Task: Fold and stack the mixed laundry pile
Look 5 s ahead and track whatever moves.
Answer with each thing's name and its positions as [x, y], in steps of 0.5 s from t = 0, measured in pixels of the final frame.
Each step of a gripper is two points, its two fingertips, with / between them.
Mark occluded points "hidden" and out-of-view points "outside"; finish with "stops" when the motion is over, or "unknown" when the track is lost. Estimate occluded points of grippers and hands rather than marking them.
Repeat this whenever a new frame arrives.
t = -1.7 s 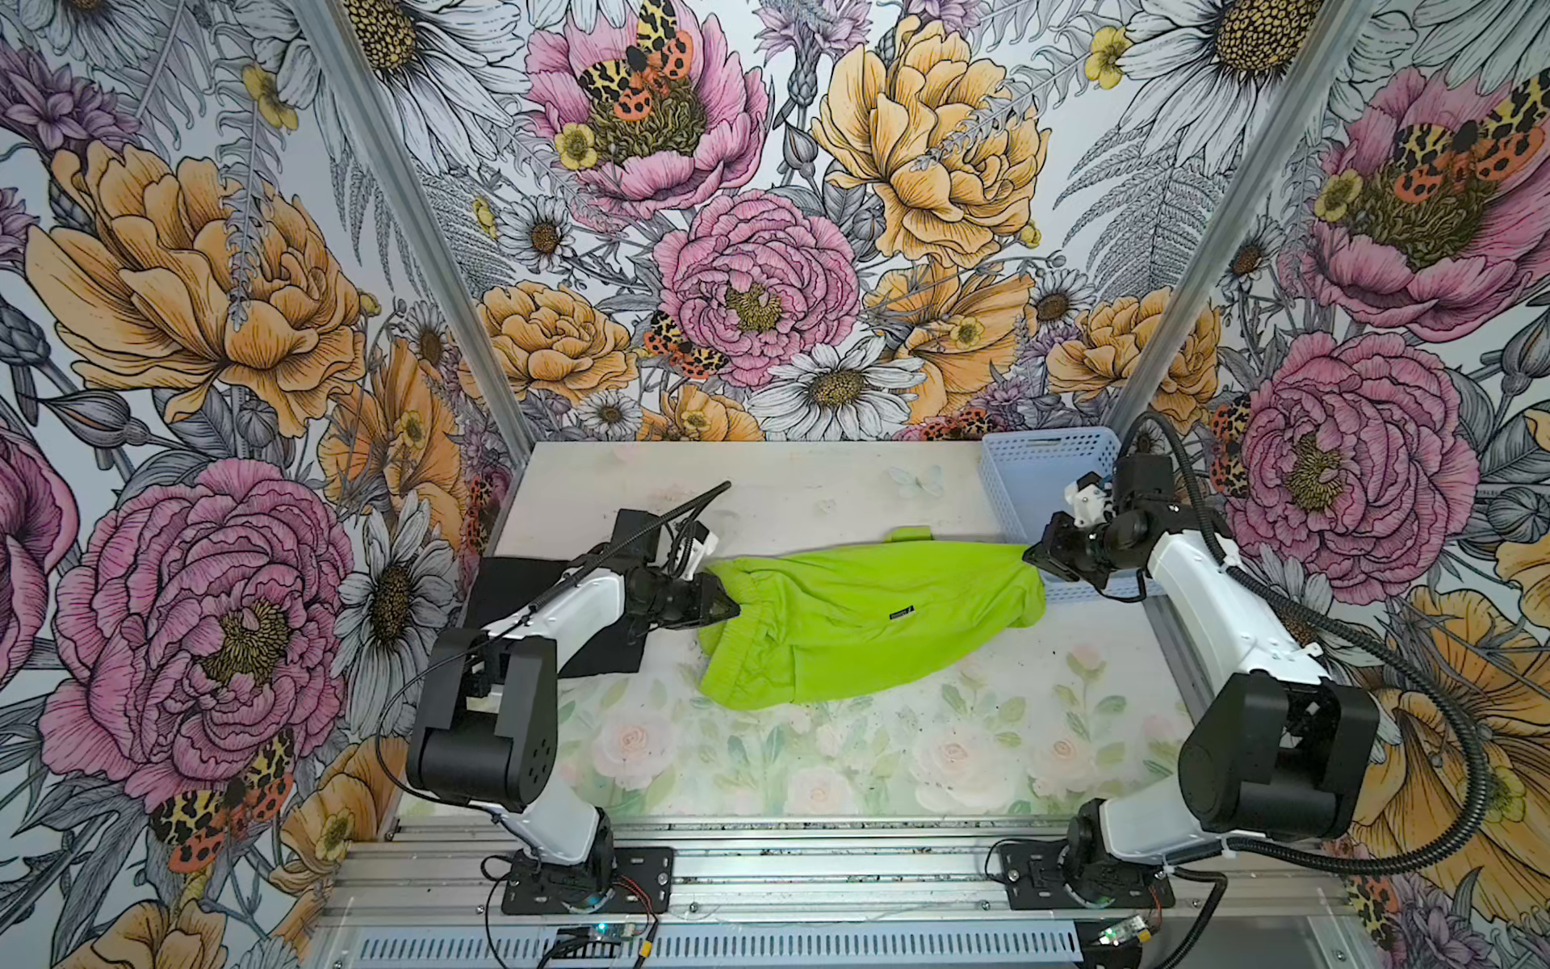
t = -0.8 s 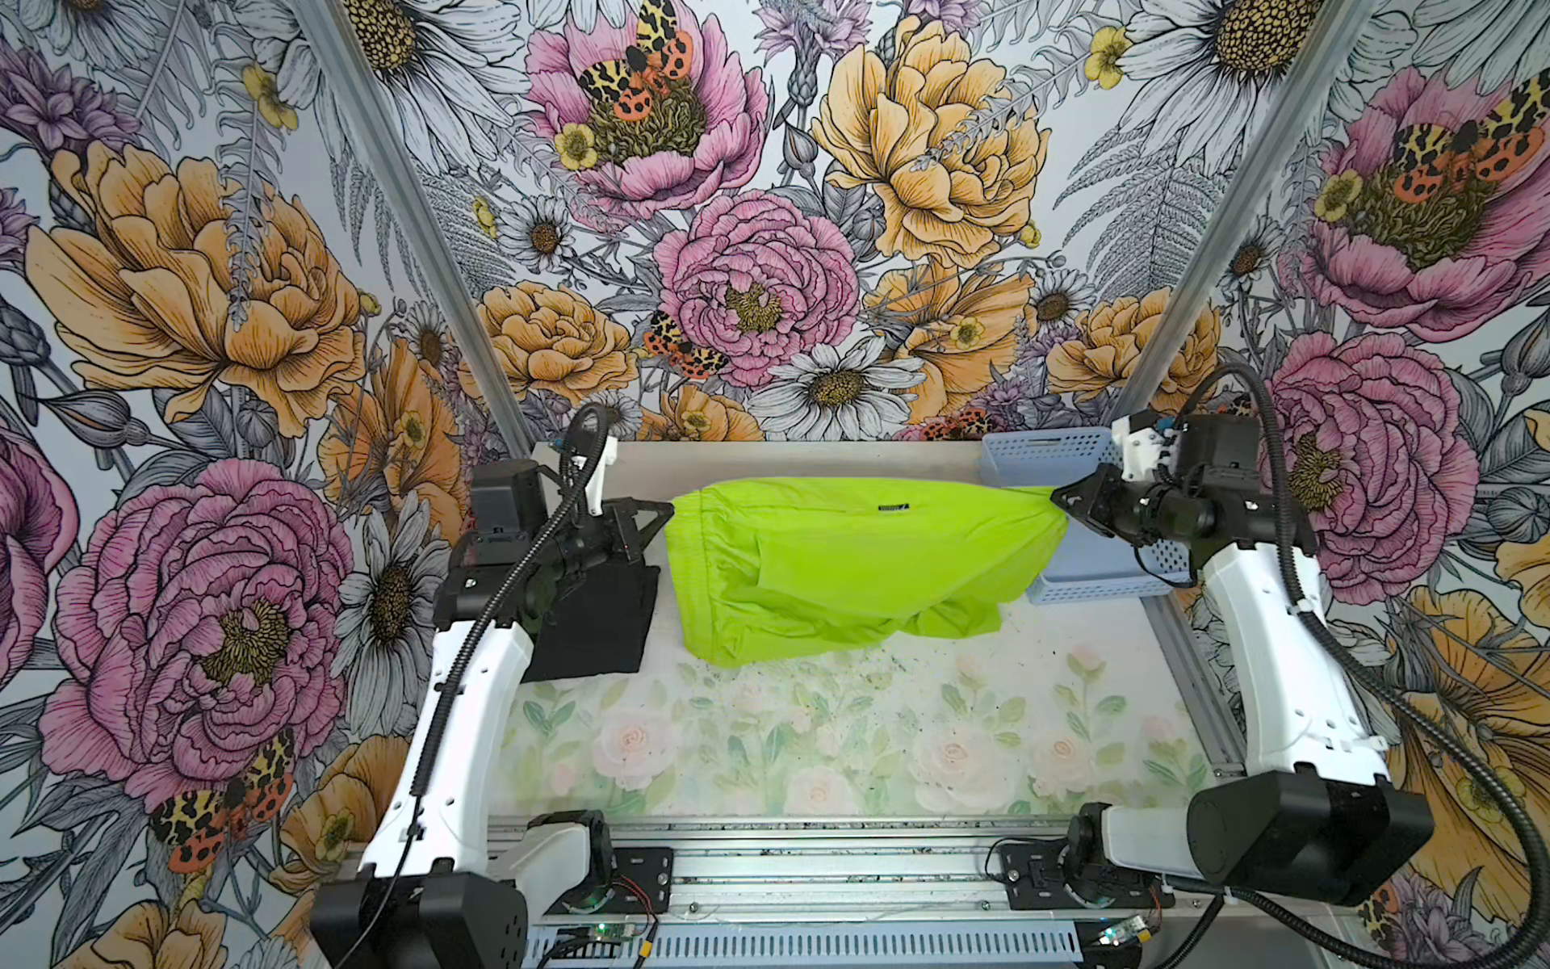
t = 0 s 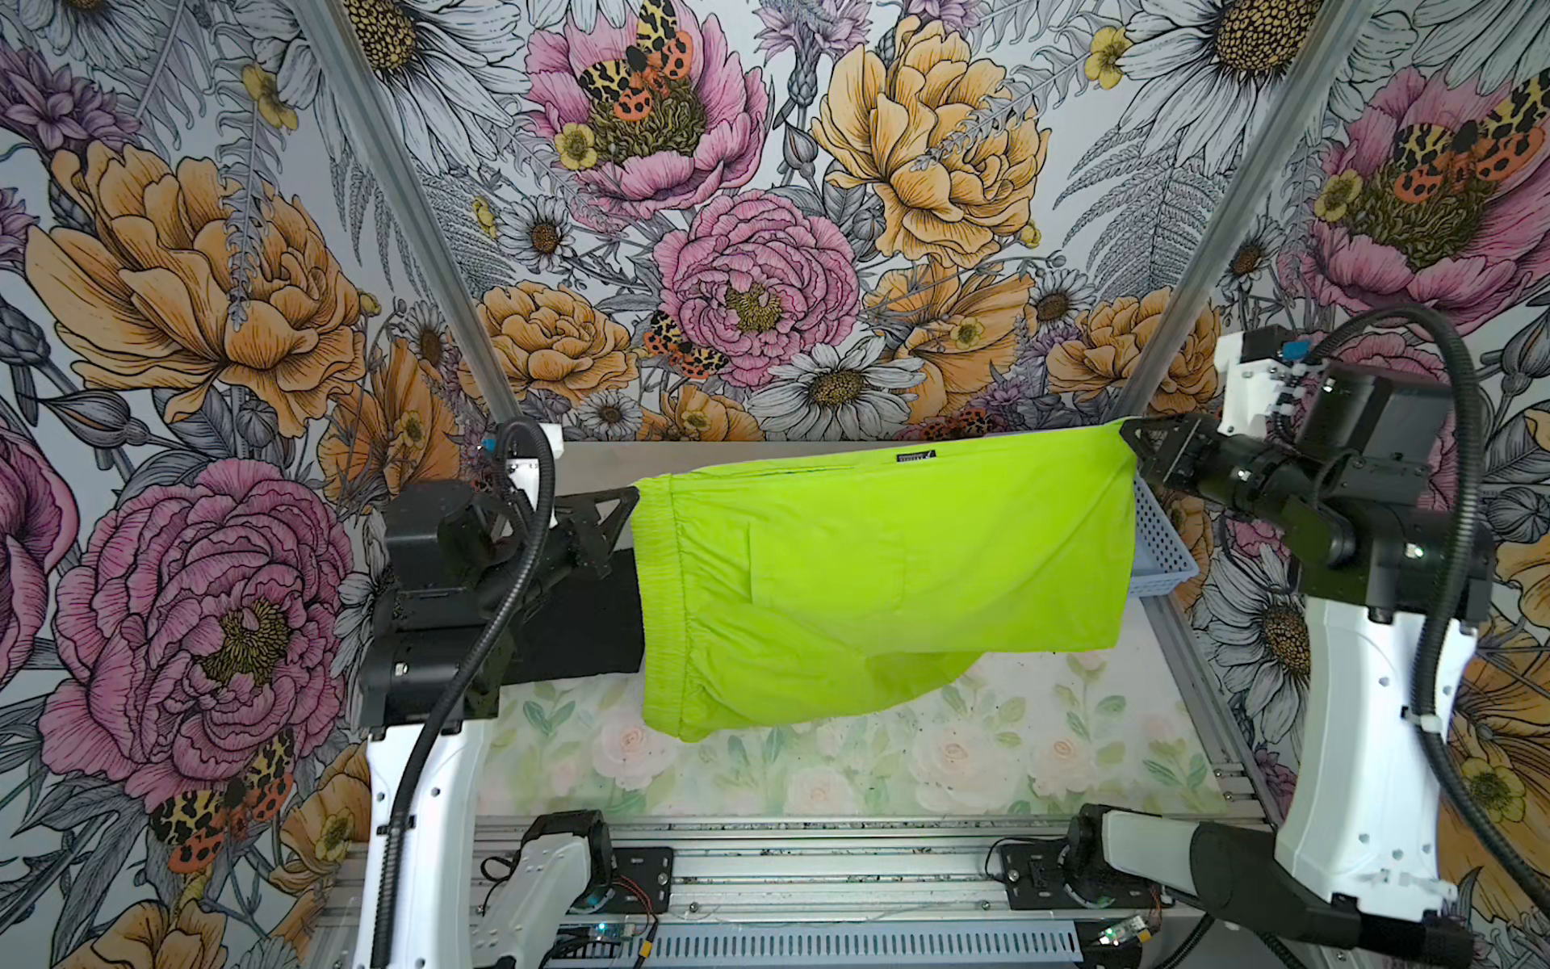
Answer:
lime green shorts: [872, 574] [842, 578] [818, 581] [814, 579] [814, 578] [814, 577] [833, 583] [840, 581] [851, 603] [847, 595] [841, 592]
left gripper: [637, 487]/[637, 497] [658, 491]/[658, 499] [674, 494]/[676, 503] [665, 492]/[680, 510] [670, 550]/[686, 569] [676, 610]/[688, 630] [682, 660]/[688, 670] [681, 656]/[685, 666] [681, 639]/[683, 649] [676, 592]/[678, 599] [688, 571]/[690, 578]
right gripper: [1121, 424]/[1121, 434] [1024, 433]/[1026, 442] [949, 449]/[953, 456] [958, 487]/[971, 496] [962, 552]/[967, 573] [971, 615]/[969, 647] [1001, 639]/[1001, 651] [1007, 642]/[1007, 652] [1018, 674]/[1018, 682] [1009, 623]/[1009, 630] [979, 625]/[979, 632]

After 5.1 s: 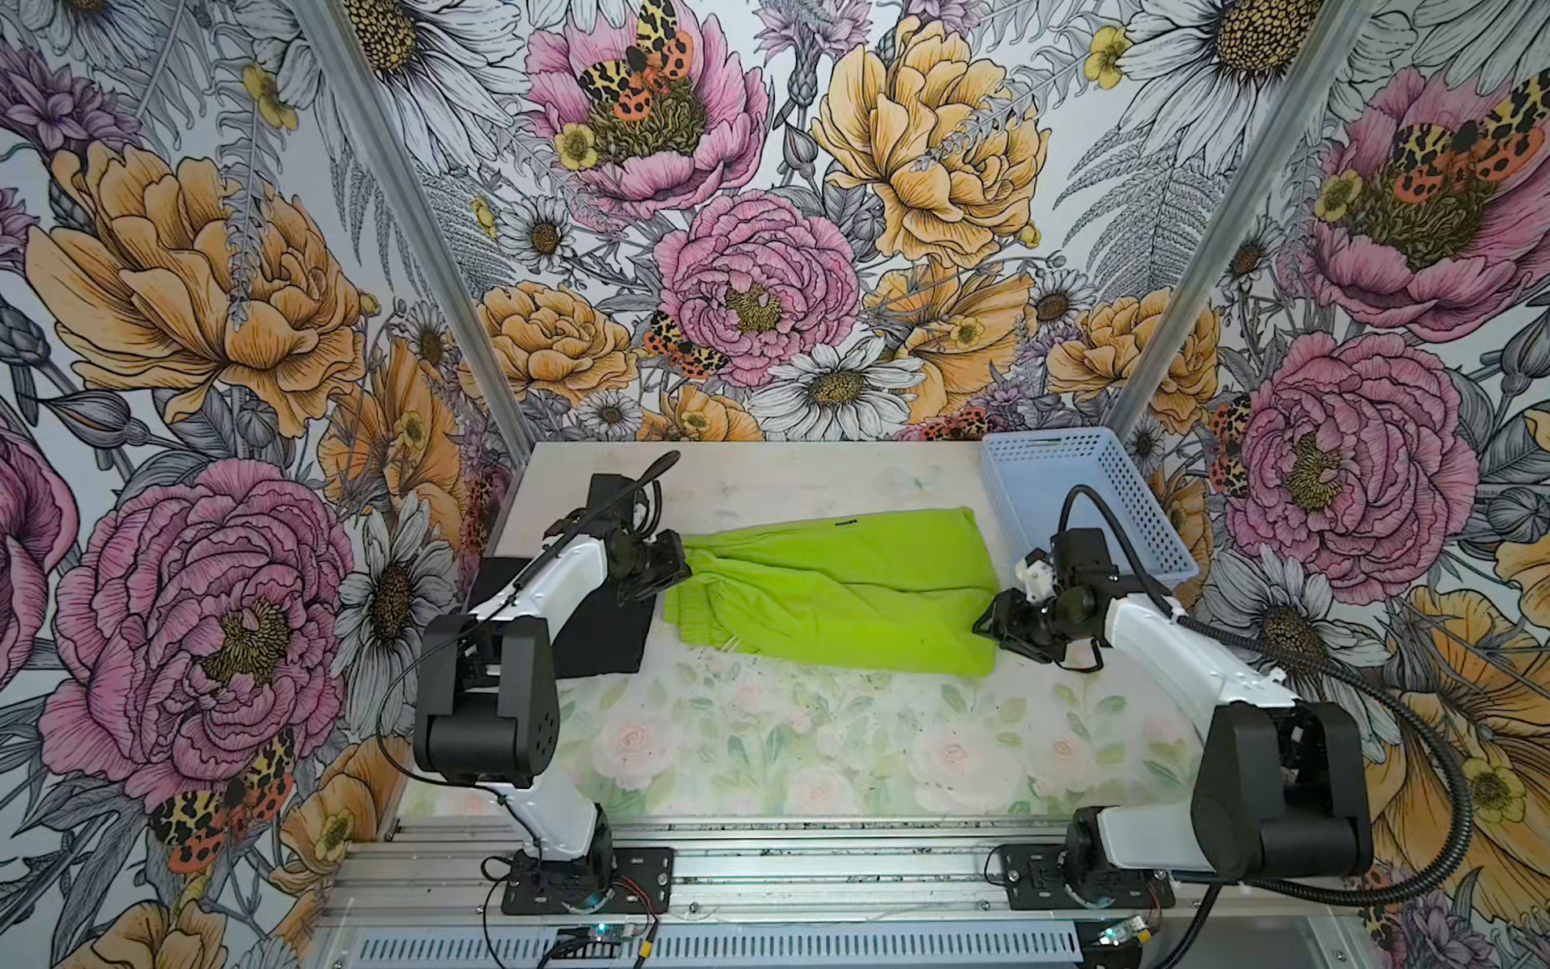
left gripper: [690, 567]/[693, 574] [688, 563]/[691, 570] [676, 548]/[679, 556] [687, 566]/[689, 574] [690, 572]/[693, 579] [690, 572]/[693, 579] [692, 571]/[695, 578] [702, 566]/[704, 573] [746, 528]/[748, 535] [724, 536]/[734, 556] [717, 546]/[730, 569]
right gripper: [974, 625]/[974, 632] [974, 641]/[974, 648] [987, 635]/[987, 642] [961, 597]/[973, 614] [949, 619]/[968, 637] [946, 649]/[964, 664] [962, 645]/[964, 652] [1000, 621]/[1000, 629] [998, 601]/[998, 608] stops

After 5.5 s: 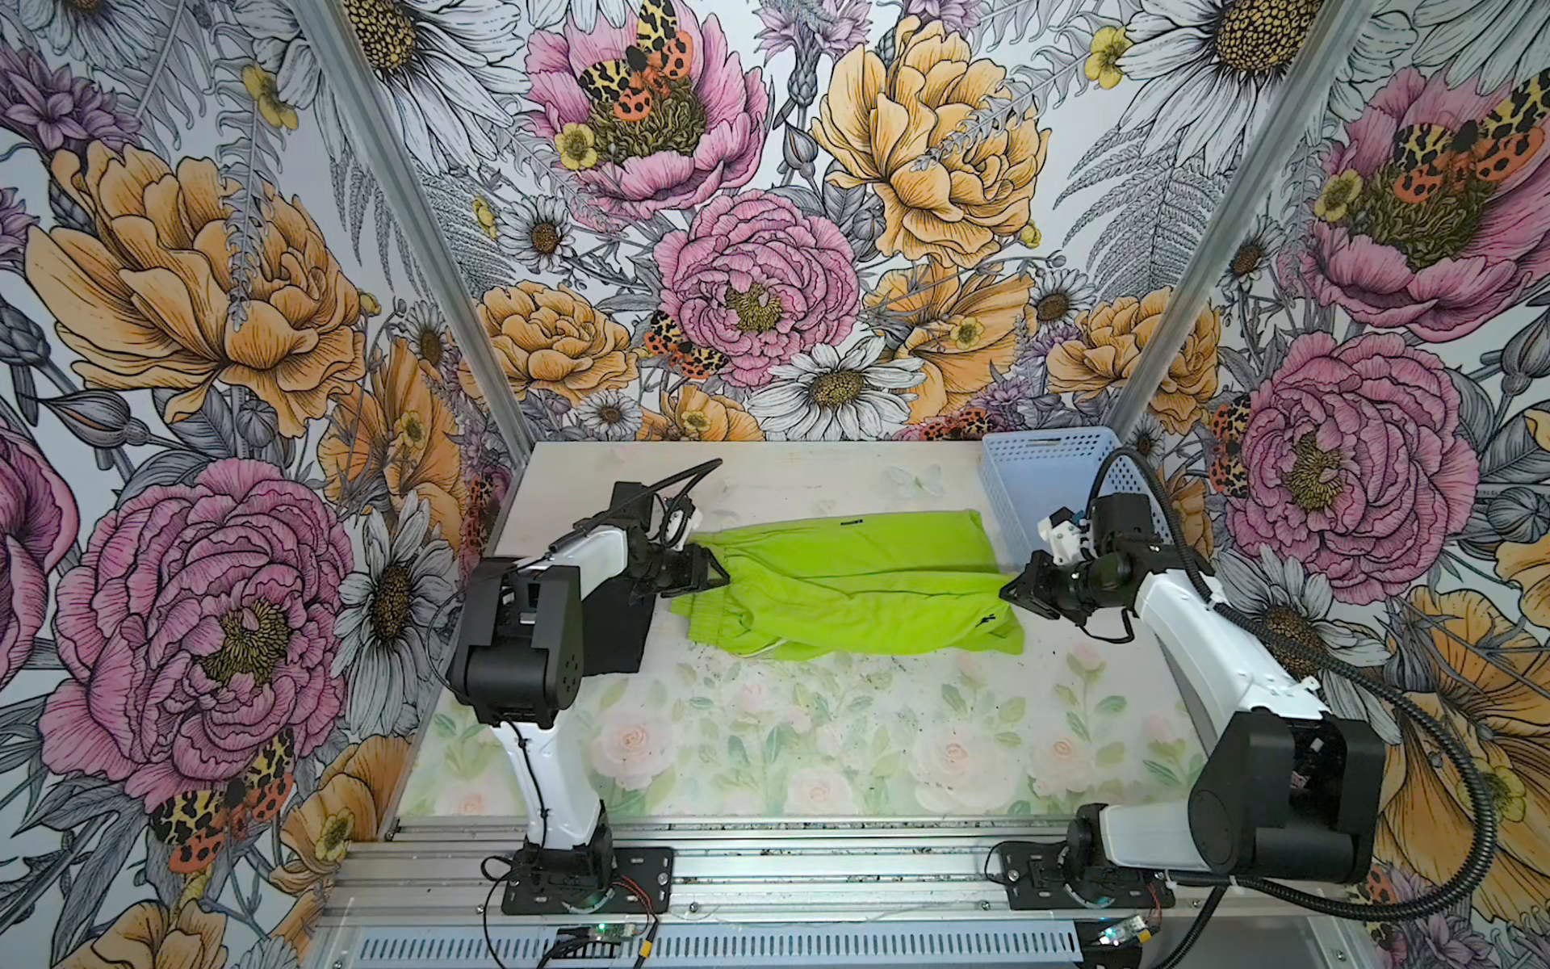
left gripper: [714, 557]/[729, 581] [707, 564]/[719, 581] [695, 543]/[697, 550] [681, 543]/[681, 550] [674, 552]/[674, 560] [669, 564]/[669, 572] [665, 583]/[665, 590] [662, 592]/[662, 599] [650, 598]/[651, 605] stops
right gripper: [1000, 589]/[1000, 596] [1000, 586]/[1000, 594] [1012, 572]/[1012, 579] [1039, 550]/[1039, 557] [1056, 563]/[1056, 571] [1070, 586]/[1070, 594] [1007, 532]/[1007, 539] [969, 512]/[969, 519] [972, 510]/[987, 520] [960, 558]/[983, 570] [948, 605]/[970, 617]

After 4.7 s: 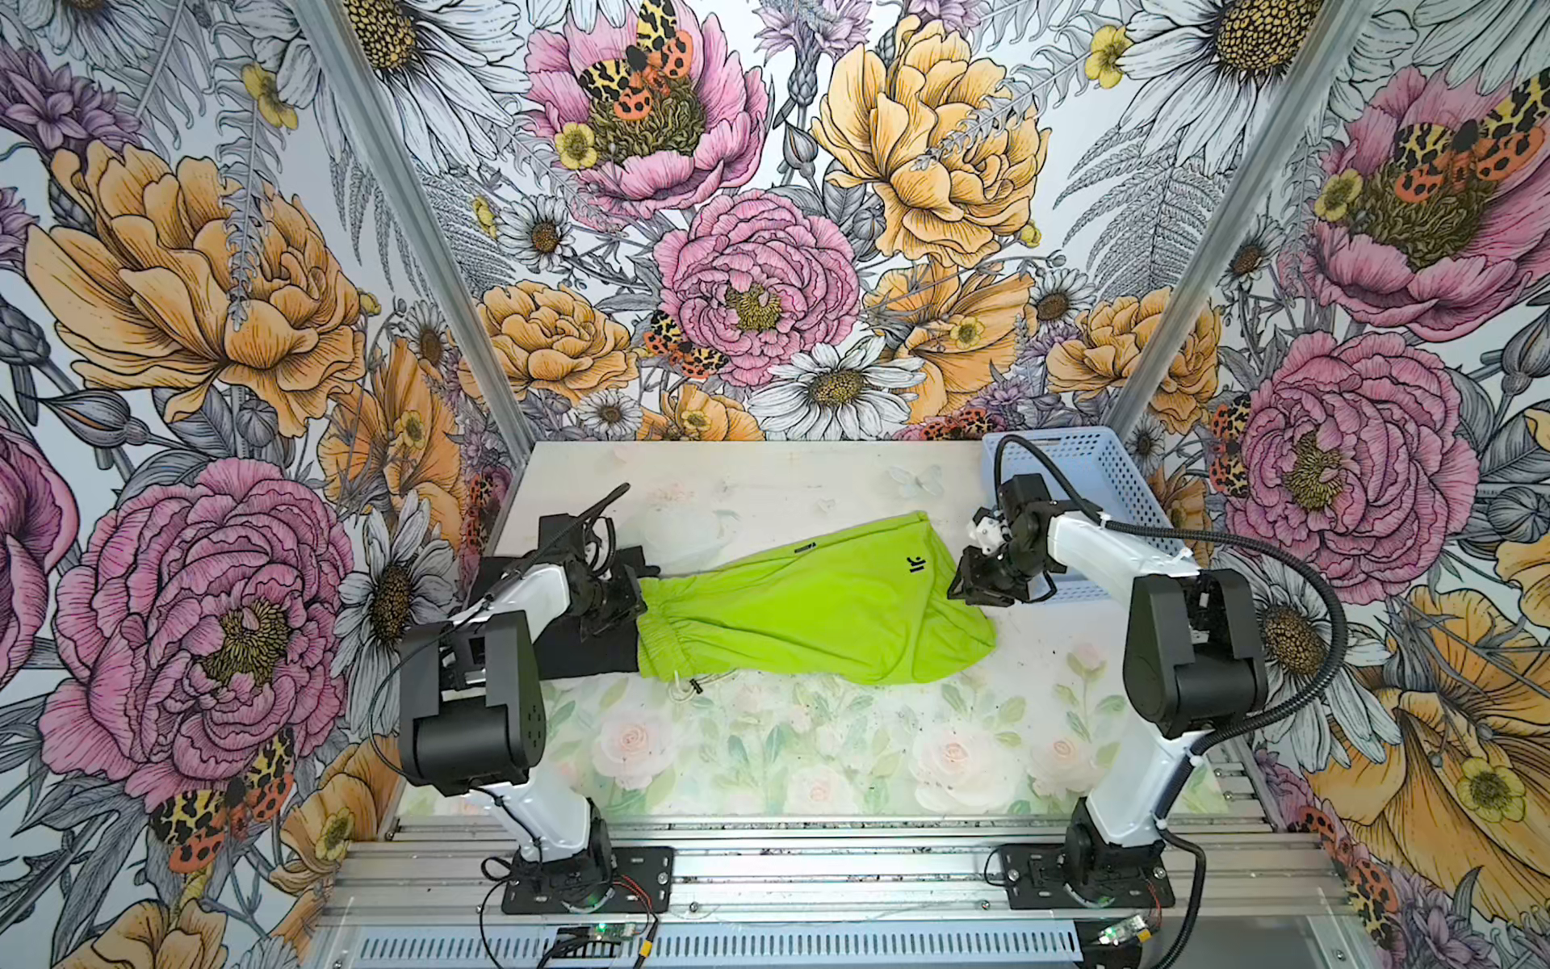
left gripper: [644, 601]/[647, 608] [654, 594]/[656, 601] [664, 586]/[666, 594] [673, 579]/[676, 586] stops
right gripper: [947, 591]/[969, 603] [949, 614]/[970, 627] [950, 636]/[972, 650] [952, 659]/[974, 673] [954, 665]/[975, 677] [956, 670]/[977, 681] [963, 672]/[982, 682] [985, 681]/[991, 687] [1003, 710]/[1006, 718] [1014, 698]/[1022, 714] [1003, 604]/[1021, 623]

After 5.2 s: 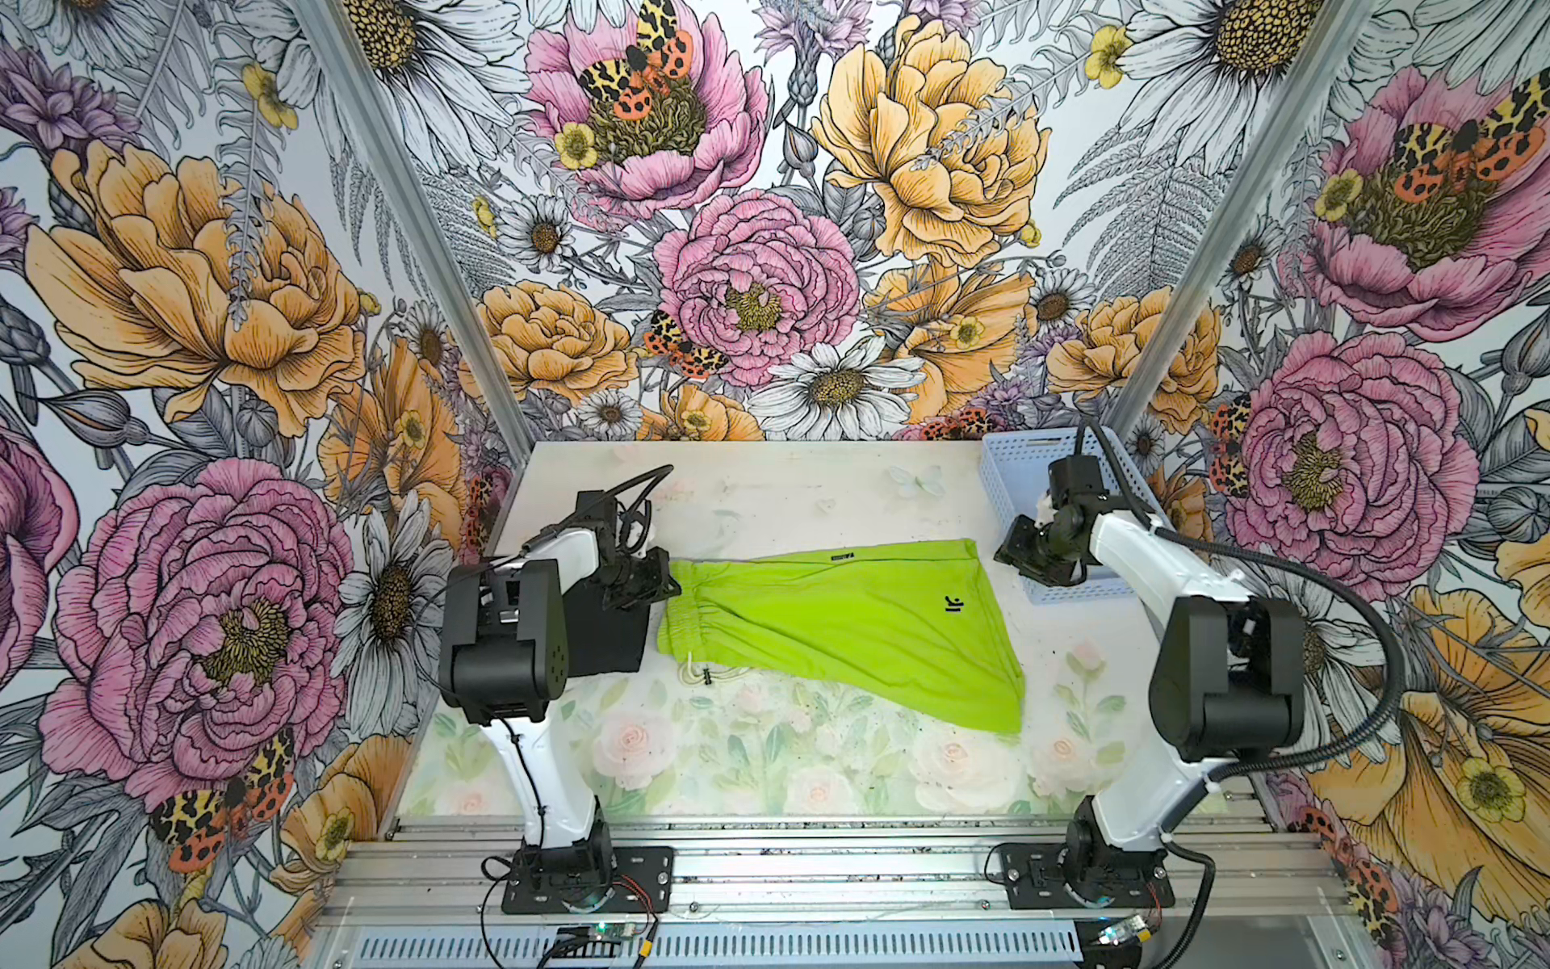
lime green shorts: [855, 625] [855, 625] [856, 619] [858, 613] [860, 606] [860, 600] stops
left gripper: [678, 584]/[681, 591] [678, 584]/[681, 591] [680, 583]/[682, 590] [681, 582]/[684, 590] [683, 581]/[685, 589] [685, 581]/[687, 589] [685, 581]/[688, 589] [681, 555]/[693, 574] [714, 552]/[724, 581] [714, 548]/[724, 578] [696, 549]/[708, 581]
right gripper: [995, 555]/[1017, 574] [969, 555]/[987, 570] [967, 537]/[980, 550] [972, 516]/[979, 526] [976, 494]/[978, 501] [968, 488]/[972, 495] [959, 497]/[981, 511] [966, 489]/[991, 506] [940, 550]/[935, 589] [961, 553]/[956, 592] [976, 555]/[969, 594]

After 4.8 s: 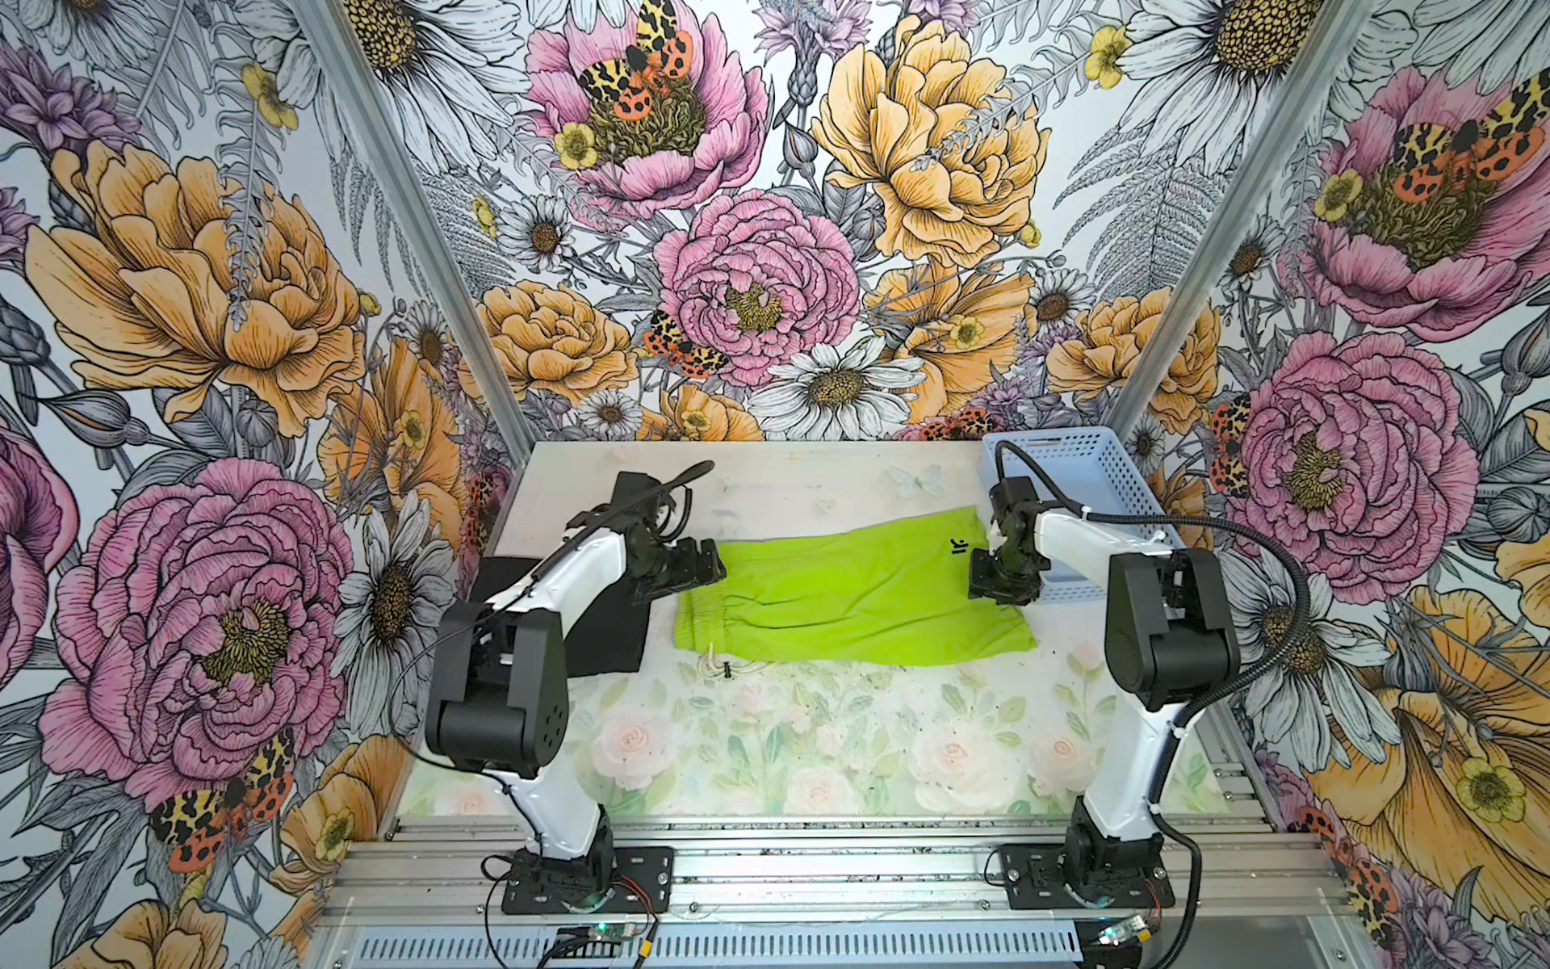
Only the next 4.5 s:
lime green shorts: [865, 594] [867, 594] [870, 595] [874, 596] [856, 604] [816, 612] [770, 620] [780, 615] [803, 614] [820, 620]
left gripper: [714, 545]/[724, 577] [698, 552]/[709, 584] [707, 556]/[717, 590] [717, 560]/[724, 596] [705, 576]/[708, 594] [685, 570]/[690, 583] [664, 560]/[671, 569] [692, 551]/[700, 560] [755, 547]/[765, 554] [822, 555]/[846, 551]
right gripper: [974, 555]/[969, 594] [976, 555]/[969, 594] [976, 555]/[969, 594] [976, 555]/[969, 594] [934, 567]/[928, 583] [834, 582]/[831, 594] [719, 598]/[719, 610] [840, 584]/[854, 595] [876, 632]/[891, 642] [879, 633]/[894, 643]

